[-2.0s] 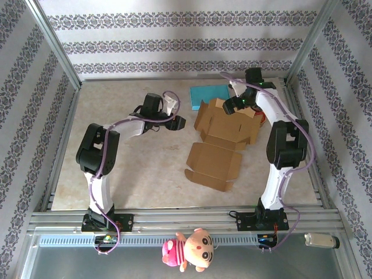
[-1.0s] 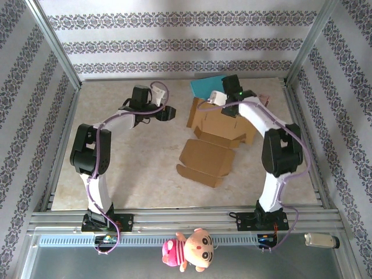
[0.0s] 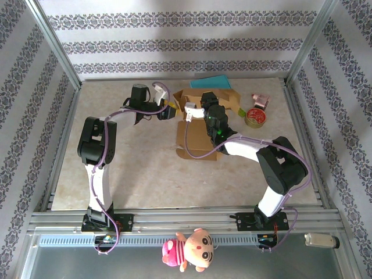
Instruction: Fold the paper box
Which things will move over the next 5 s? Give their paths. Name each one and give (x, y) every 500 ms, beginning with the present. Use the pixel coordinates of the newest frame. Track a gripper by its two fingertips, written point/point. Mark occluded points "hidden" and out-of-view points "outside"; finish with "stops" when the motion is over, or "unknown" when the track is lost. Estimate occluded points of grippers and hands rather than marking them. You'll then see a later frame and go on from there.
brown cardboard box: (203, 121) (198, 127) (209, 127) (210, 126) (210, 126) (210, 126) (209, 126) (205, 123) (202, 113) (203, 116) (198, 123)
robot's left gripper: (174, 106)/(178, 111) (180, 108)/(184, 113) (186, 113)/(190, 117) (183, 111)/(188, 114) (171, 117)/(179, 119) (170, 126)/(179, 127) (172, 119)/(181, 120) (173, 122)/(181, 122) (169, 120)/(178, 120) (146, 95)/(155, 96) (158, 106)/(164, 113)
robot's right gripper: (207, 94)/(207, 92) (205, 101)/(205, 99) (202, 105)/(202, 103) (209, 112)/(210, 100) (220, 91)/(234, 78) (216, 101)/(228, 90) (217, 99)/(228, 88) (222, 95)/(223, 93) (225, 87)/(225, 87) (207, 89)/(207, 89) (200, 97)/(200, 97)

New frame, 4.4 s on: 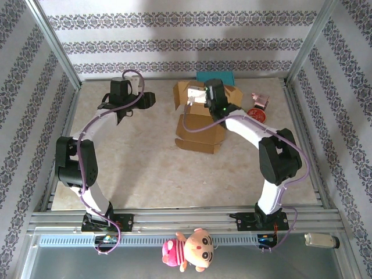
brown cardboard box: (204, 114) (198, 123) (199, 122) (197, 125) (197, 127) (197, 128) (195, 128) (192, 129) (189, 131) (170, 136) (170, 137)
robot's left gripper: (145, 97)/(154, 97) (157, 105)/(163, 111) (168, 107)/(171, 113) (178, 113)/(179, 118) (180, 112)/(182, 116) (183, 108)/(186, 112) (187, 106)/(190, 109) (187, 106)/(188, 107) (182, 108)/(182, 108) (150, 117)/(151, 117) (147, 120)/(158, 119)
robot's right gripper: (211, 86)/(211, 86) (200, 98)/(200, 98) (201, 96)/(201, 96) (200, 102)/(200, 102) (201, 102)/(201, 102) (203, 103)/(203, 103) (202, 106)/(202, 106) (201, 108)/(201, 108) (195, 108)/(195, 108) (170, 123)/(175, 107) (183, 103)/(201, 94)

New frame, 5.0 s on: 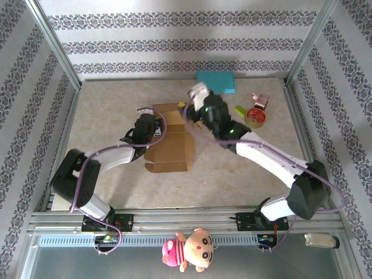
robot's left gripper: (147, 120)/(158, 119) (135, 97)/(147, 91) (152, 112)/(158, 107) (152, 112)/(158, 107) (152, 112)/(158, 107) (152, 112)/(158, 107) (152, 112)/(158, 107) (152, 111)/(158, 107) (152, 111)/(158, 107) (152, 112)/(158, 107) (140, 114)/(144, 112)
robot's right gripper: (182, 103)/(200, 94) (184, 102)/(197, 106) (177, 109)/(185, 112) (178, 110)/(187, 114) (190, 124)/(200, 128) (186, 125)/(197, 130) (177, 123)/(183, 125) (181, 126)/(192, 126) (190, 117)/(204, 115) (195, 121)/(195, 121) (197, 119)/(198, 119)

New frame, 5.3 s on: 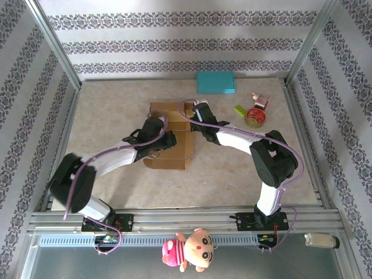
robot's left gripper: (175, 140)/(175, 140) (187, 147)/(187, 147) (188, 147)/(188, 147) (179, 137)/(182, 136) (155, 147)/(158, 147) (162, 154)/(162, 154) (166, 153)/(166, 153) (158, 141)/(160, 140) (129, 119)/(138, 113) (141, 123)/(151, 117) (144, 121)/(152, 116)
robot's right gripper: (197, 118)/(198, 118) (197, 120)/(197, 120) (195, 124)/(196, 125) (193, 128)/(193, 128) (193, 128)/(193, 128) (190, 128)/(190, 128) (177, 125)/(182, 127) (169, 124)/(183, 123) (194, 107)/(203, 98) (183, 120)/(185, 108) (175, 120)/(176, 108)

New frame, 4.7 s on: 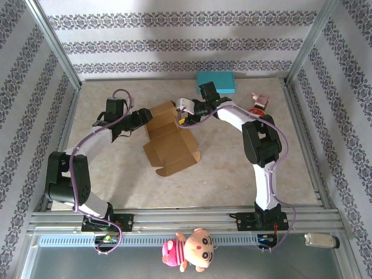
brown cardboard box: (170, 138) (171, 136) (170, 139) (169, 143) (167, 145) (159, 142) (190, 133) (212, 125) (189, 138) stops
robot's left gripper: (142, 121)/(151, 116) (143, 120)/(152, 115) (143, 121)/(151, 114) (130, 122)/(141, 114) (138, 124)/(144, 118) (132, 122)/(139, 115) (106, 116)/(119, 108) (108, 132)/(121, 123) (116, 128)/(129, 120) (147, 110)/(159, 107) (164, 117)/(174, 115)
robot's right gripper: (180, 121)/(181, 109) (171, 116)/(173, 106) (170, 106)/(170, 106) (165, 120)/(166, 119) (162, 118)/(164, 117) (161, 117)/(162, 117) (184, 102)/(185, 101) (181, 147)/(180, 146) (172, 147)/(165, 139) (195, 102)/(209, 96) (208, 121)/(218, 127)

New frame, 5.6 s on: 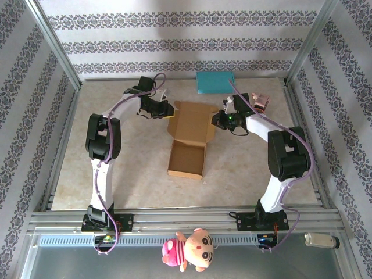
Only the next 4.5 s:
brown cardboard box: (190, 138) (188, 134) (187, 130) (186, 128) (187, 128) (188, 126) (186, 128) (186, 130) (191, 134) (194, 138)
robot's left gripper: (173, 116)/(175, 115) (173, 117)/(173, 117) (172, 110)/(172, 110) (172, 110)/(173, 110) (169, 104)/(173, 109) (143, 101)/(147, 101) (154, 114)/(156, 114) (164, 118)/(165, 117) (173, 115)/(173, 114) (163, 117)/(169, 121)
robot's right gripper: (211, 123)/(211, 123) (207, 115)/(211, 116) (205, 101)/(220, 86) (190, 106)/(195, 94) (189, 106)/(189, 106) (186, 105)/(186, 104) (184, 109)/(184, 106) stops

